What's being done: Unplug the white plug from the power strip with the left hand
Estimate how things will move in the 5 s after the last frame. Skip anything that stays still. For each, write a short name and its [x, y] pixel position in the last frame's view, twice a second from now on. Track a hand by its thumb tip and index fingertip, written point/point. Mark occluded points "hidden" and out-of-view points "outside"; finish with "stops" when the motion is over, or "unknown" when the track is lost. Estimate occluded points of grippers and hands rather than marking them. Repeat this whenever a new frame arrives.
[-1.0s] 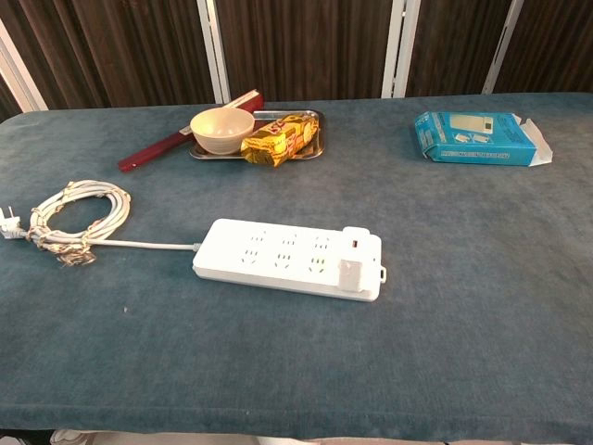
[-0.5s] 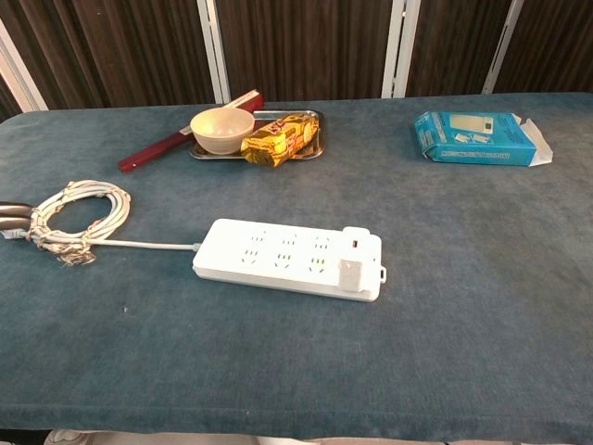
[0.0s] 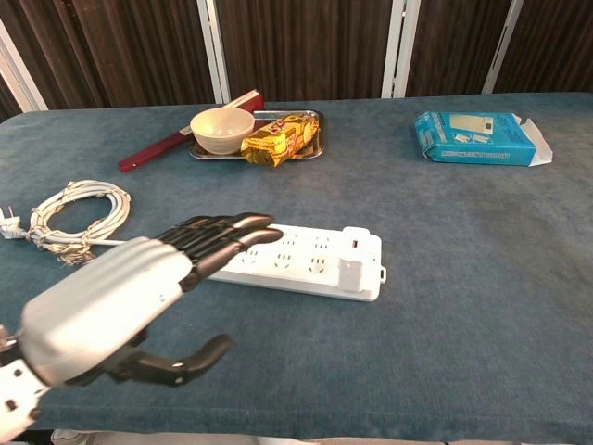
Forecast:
white plug adapter: [354, 259] [354, 259] [354, 259] [354, 259] [354, 259] [354, 260] [359, 264] [339, 254] [332, 245] [329, 240] [327, 237]
white power strip: [288, 260] [288, 260] [288, 260] [288, 260] [288, 260] [288, 260] [292, 265] [279, 261] [277, 256] stops
left robot hand: [228, 340]/[282, 234] [321, 290]/[360, 202] [354, 298]/[394, 214] [359, 306]/[400, 227] [356, 297]/[392, 221] [356, 296]/[391, 222] [363, 299]/[389, 249] [343, 290]/[369, 240] [337, 282]/[361, 231] [335, 277]/[359, 226] [334, 275]/[358, 224]
right robot hand: outside outside outside outside outside outside outside [587, 232]/[520, 116] [509, 264]/[444, 174] [451, 284]/[388, 210] [428, 281]/[370, 222]

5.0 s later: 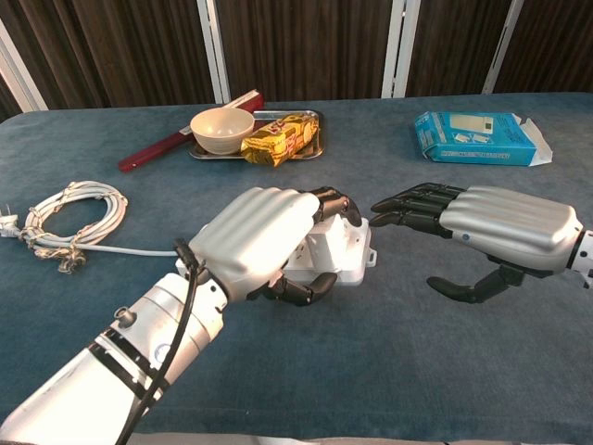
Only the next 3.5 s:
white plug adapter: [327, 237] [329, 238] [329, 246] [329, 263] [325, 248] [291, 214] [189, 209] [123, 219]
white power strip: [274, 252] [275, 254] [269, 263] [265, 276] [257, 300] stops
left robot hand: [334, 275]/[358, 224] [338, 276]/[361, 224] [338, 283]/[359, 235] [339, 300]/[358, 253] [334, 286]/[352, 243] [300, 251]/[320, 206] [197, 239]/[216, 200] [117, 237]/[138, 183]
right robot hand: [428, 281]/[370, 222] [416, 286]/[359, 222] [403, 297]/[350, 233] [405, 291]/[347, 247] [394, 305]/[335, 265] [428, 241]/[363, 197] [535, 187]/[473, 120] [591, 178]/[546, 97]

